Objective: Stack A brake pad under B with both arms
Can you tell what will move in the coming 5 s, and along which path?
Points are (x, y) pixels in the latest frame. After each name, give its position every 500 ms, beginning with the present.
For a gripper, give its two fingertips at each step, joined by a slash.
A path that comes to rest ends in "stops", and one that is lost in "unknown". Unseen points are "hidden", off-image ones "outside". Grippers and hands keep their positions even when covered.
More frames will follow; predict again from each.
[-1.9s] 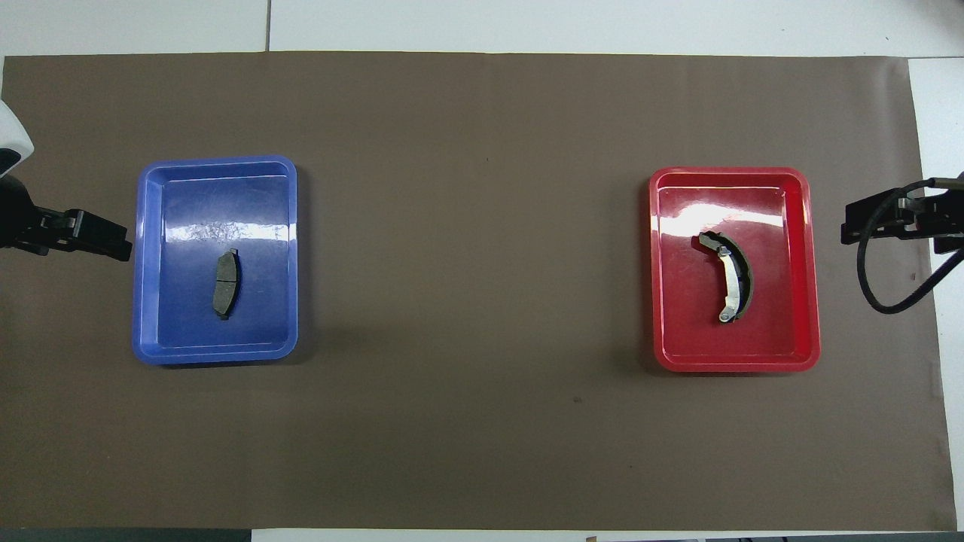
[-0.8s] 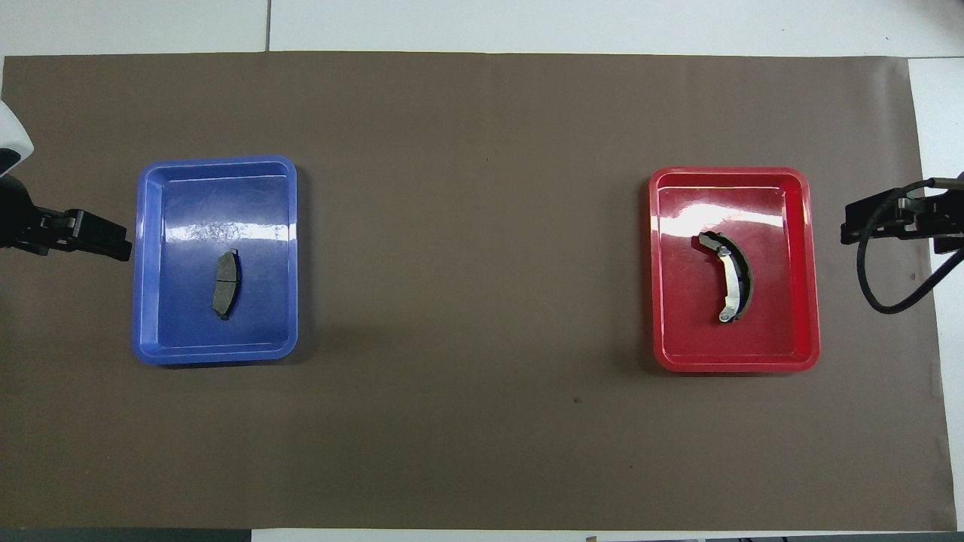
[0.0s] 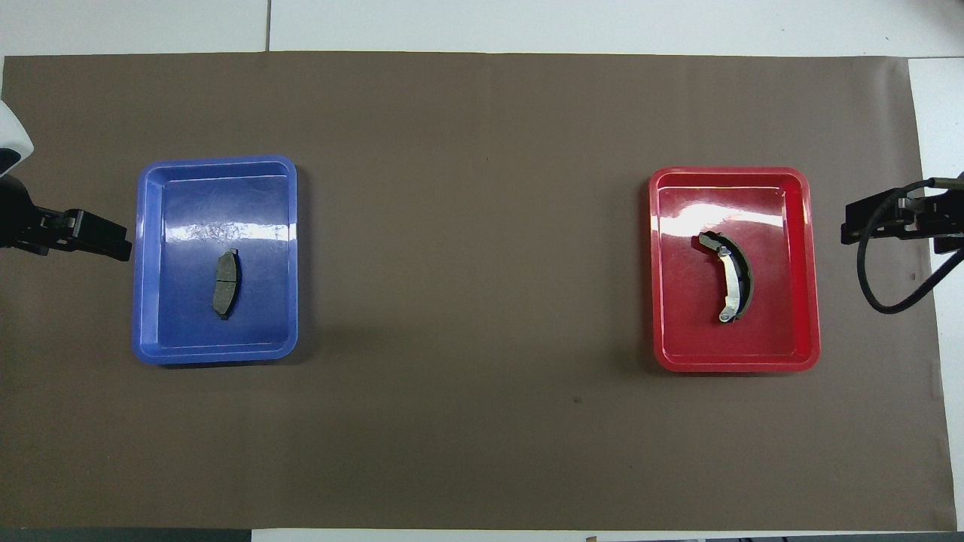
flat dark brake pad: (226, 285) (226, 285) (226, 285) (226, 285) (226, 285) (226, 285) (226, 285) (226, 285) (246, 273) (324, 245) (442, 242)
robot's left gripper: (120, 249)/(42, 245) (120, 249)/(42, 245) (122, 248)/(45, 243) (168, 232)/(100, 228) (216, 251)/(157, 247) (237, 264)/(185, 260) (245, 279)/(200, 275) (242, 280)/(214, 277) (231, 265)/(207, 263) (341, 236)/(317, 236) (448, 234)/(425, 235)
robot's right gripper: (937, 243)/(849, 234) (937, 243)/(849, 234) (938, 243)/(850, 234) (937, 244)/(849, 235) (900, 241)/(820, 237) (813, 251)/(750, 253) (774, 267)/(719, 273) (763, 271)/(710, 277) (761, 272)/(713, 280) (755, 275)/(714, 282) (746, 271)/(722, 274)

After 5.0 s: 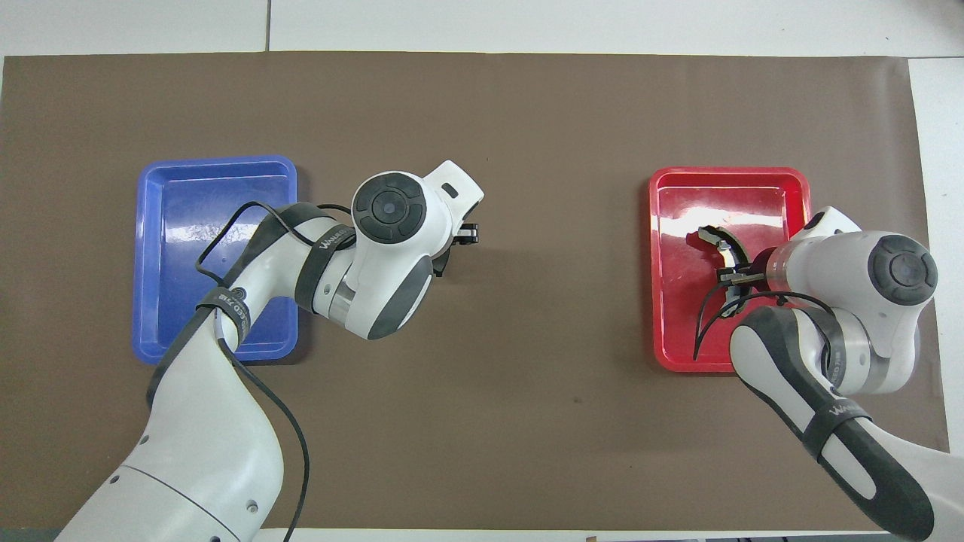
curved brake shoe: (728, 269) (739, 257) (682, 249) (584, 241) (517, 236) hidden (458, 247) stops
robot's left gripper: (449, 235)/(426, 235) (473, 242)/(434, 242) (425, 222)/(370, 225) (271, 220)/(207, 217) (166, 244)/(94, 239) (144, 256)/(71, 252) (139, 269)/(65, 265) (140, 269)/(66, 265) (125, 267)/(51, 265) (117, 259)/(42, 257) (117, 256)/(42, 254)
robot's right gripper: (746, 271)/(722, 274) (758, 262)/(732, 263) (711, 254)/(684, 256) (608, 240)/(582, 239) (508, 252)/(483, 249) (484, 257)/(461, 254) (484, 252)/(460, 249) (484, 253)/(460, 252) (480, 252)/(456, 251) (479, 253)/(455, 252) (492, 252)/(440, 248)

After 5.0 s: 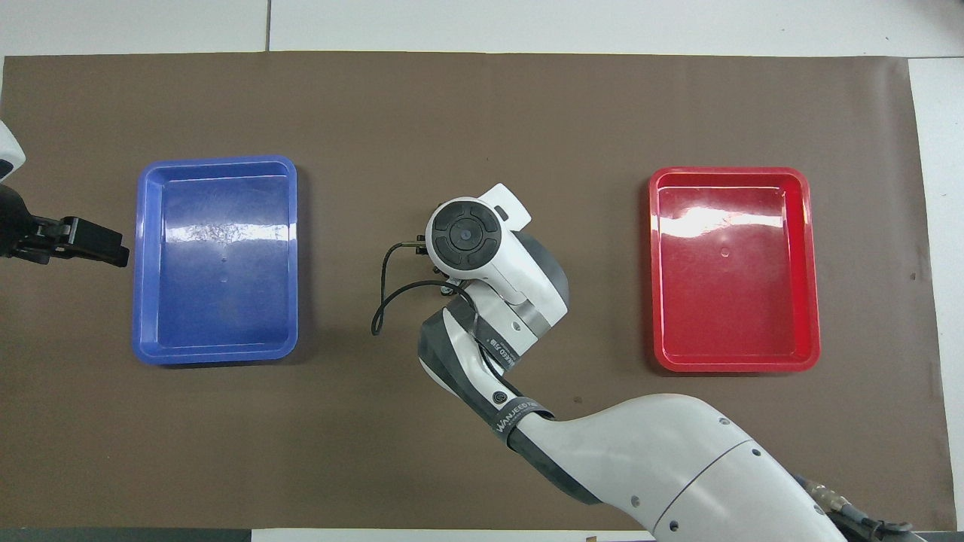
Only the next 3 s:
robot's right gripper: (492, 251)/(440, 248) (584, 206)/(525, 194) (795, 186)/(722, 173) (903, 234)/(817, 224) (938, 253)/(850, 245) (930, 255)/(843, 248) (929, 254)/(842, 248)

